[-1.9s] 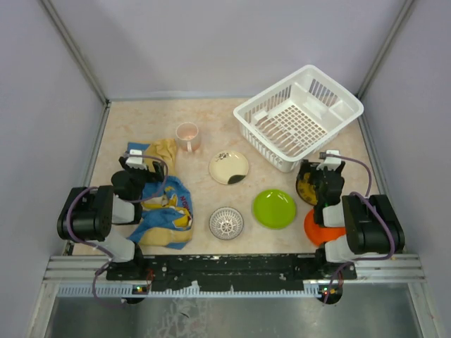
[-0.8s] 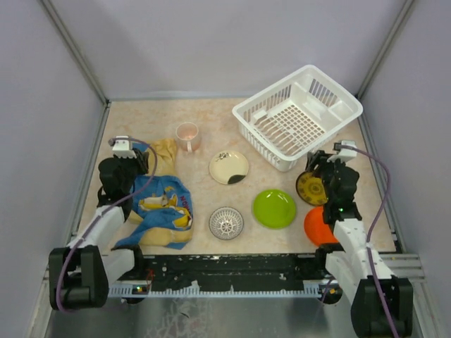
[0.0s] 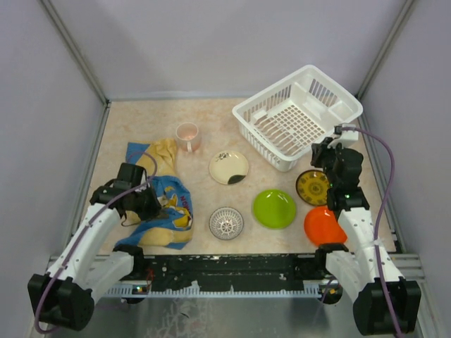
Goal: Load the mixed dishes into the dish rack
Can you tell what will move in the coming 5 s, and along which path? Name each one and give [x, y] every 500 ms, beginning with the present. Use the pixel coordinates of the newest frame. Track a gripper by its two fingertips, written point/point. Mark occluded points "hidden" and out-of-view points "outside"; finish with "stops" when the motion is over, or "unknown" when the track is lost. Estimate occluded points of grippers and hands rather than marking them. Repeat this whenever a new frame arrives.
blue and yellow cloth: [160, 196] [160, 196] [157, 190] [144, 147] [130, 119] stops
robot's left gripper: [169, 215]/[169, 215] [171, 229]/[171, 229] [169, 222]/[169, 222] [158, 171]/[158, 171] [140, 126]/[140, 126] [142, 118]/[144, 117] [147, 81]/[158, 79] [172, 82]/[187, 82] [210, 76]/[224, 79] [217, 104]/[233, 104] [223, 110]/[237, 109]
robot's right gripper: [314, 144]/[314, 144] [313, 140]/[313, 140] [312, 138]/[312, 138] [310, 140]/[310, 140] [309, 130]/[309, 130] [303, 129]/[304, 129] [290, 127]/[302, 127] [279, 116]/[297, 118] [290, 114]/[304, 119] [305, 127]/[324, 136] [305, 135]/[325, 144]

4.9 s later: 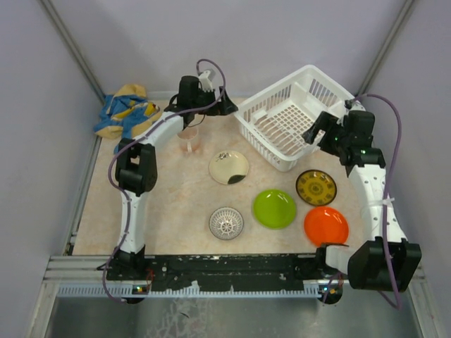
white plastic dish rack: [296, 117] [296, 117] [294, 117] [288, 118] [288, 118] [285, 118] stops
robot's left gripper: [223, 109]/[238, 109] [232, 114]/[241, 112] [234, 112]/[238, 111] [202, 105]/[207, 104] [195, 105]/[204, 103] [194, 100]/[204, 99] [193, 103]/[203, 102] [192, 110]/[202, 108] [212, 124]/[222, 119] [225, 128]/[235, 122] [234, 124]/[238, 122]
robot's right gripper: [305, 134]/[325, 144] [303, 137]/[323, 146] [302, 138]/[321, 146] [302, 137]/[320, 145] [309, 132]/[324, 140] [310, 139]/[316, 144] [298, 141]/[299, 143] [294, 142]/[294, 145] [289, 137]/[294, 154] [297, 128]/[305, 147] [301, 129]/[311, 147]

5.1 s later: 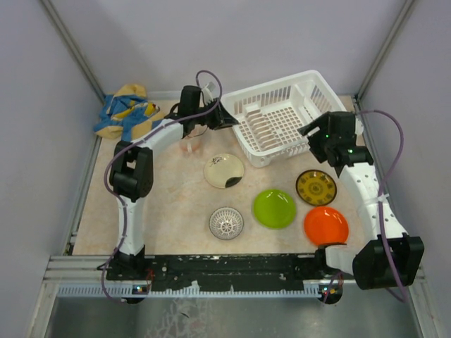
white plastic dish rack: [283, 118] [276, 122] stops
pink mug: [188, 137] [188, 137] [188, 137] [188, 137] [188, 137] [191, 139] [207, 124] [226, 105] [239, 91] stops
robot's left gripper: [235, 125]/[238, 123] [227, 132]/[230, 130] [216, 136]/[226, 131] [179, 119]/[188, 115] [175, 135]/[185, 132] [180, 139]/[181, 139] [182, 129]/[182, 129] [207, 98]/[207, 98] [234, 97]/[234, 97] stops
robot's right gripper: [301, 130]/[312, 147] [297, 132]/[311, 146] [294, 131]/[309, 143] [293, 121]/[310, 131] [291, 121]/[308, 130] [291, 121]/[308, 130] [265, 110]/[280, 114] [240, 107]/[248, 110] [236, 101]/[242, 105] [233, 102]/[235, 107] [231, 105]/[232, 110]

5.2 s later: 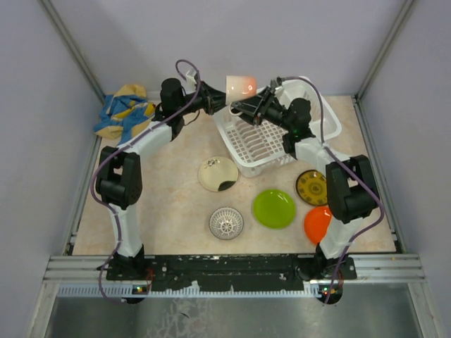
pink mug: [240, 92] [239, 93] [244, 95] [263, 95] [283, 95] [281, 107] [280, 110] stops
robot's left gripper: [236, 99]/[236, 99] [235, 101]/[235, 101] [236, 110]/[237, 105] [224, 120]/[230, 106] [205, 97]/[213, 85] [194, 102]/[202, 89] [185, 104]/[193, 92] [181, 107]/[190, 95] [181, 120]/[190, 111] [180, 141]/[191, 134] [193, 180]/[208, 176]
robot's right gripper: [231, 104]/[231, 109] [230, 107]/[230, 108] [232, 110]/[232, 111] [255, 110]/[255, 112] [270, 112]/[273, 113] [273, 127]/[276, 127] [275, 125]/[278, 125] [275, 127]/[277, 127] [272, 122]/[280, 122] [270, 116]/[284, 116] [279, 109]/[296, 110]

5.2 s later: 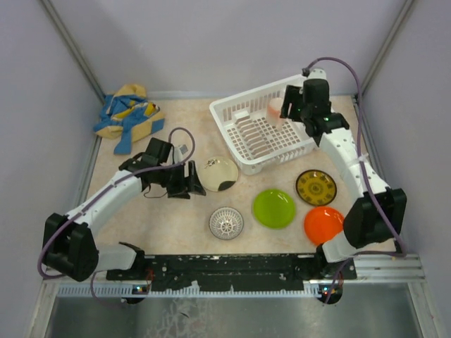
white patterned bowl: [226, 223] [226, 223] [226, 222] [229, 212] [232, 163] [247, 115] [257, 91] [263, 90] [265, 92] stops
robot's left gripper: [191, 197]/[206, 194] [204, 220]/[217, 219] [211, 220]/[216, 220] [215, 220]/[215, 220] [222, 170]/[222, 170] [242, 122]/[242, 122] [253, 100]/[253, 100] [259, 102]/[259, 102] [261, 104]/[261, 104] stops
robot's right gripper: [283, 108]/[300, 110] [281, 123]/[298, 125] [282, 123]/[299, 125] [280, 129]/[298, 131] [276, 127]/[293, 130] [288, 109]/[301, 115] [285, 99]/[289, 109] [282, 89]/[279, 100] [276, 88]/[272, 99] [275, 90]/[270, 99] [274, 92]/[268, 100]

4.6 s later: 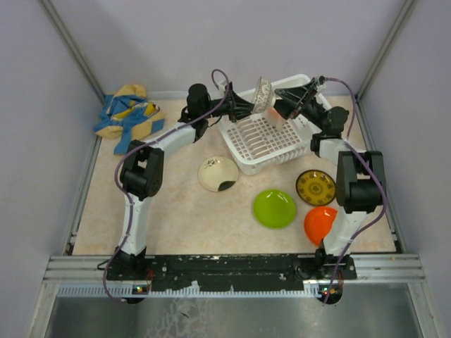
white patterned bowl: [264, 96] [264, 94] [262, 99] [262, 101] [268, 113] [274, 122] [283, 132] [288, 135] stops
robot's left gripper: [260, 108]/[260, 108] [260, 106]/[260, 106] [261, 110]/[261, 107] [257, 123]/[258, 103] [249, 110]/[253, 91] [237, 102]/[242, 84] [228, 102]/[233, 85] [227, 101]/[232, 84] [225, 100]/[230, 84] [221, 100]/[225, 84] [219, 101]/[225, 86]
robot's right gripper: [275, 90]/[269, 100] [273, 94]/[269, 100] [272, 97]/[268, 103] [272, 101]/[268, 107] [277, 110]/[277, 117] [281, 117]/[286, 123] [287, 127]/[295, 132] [289, 129]/[298, 133] [288, 133]/[299, 135] stops

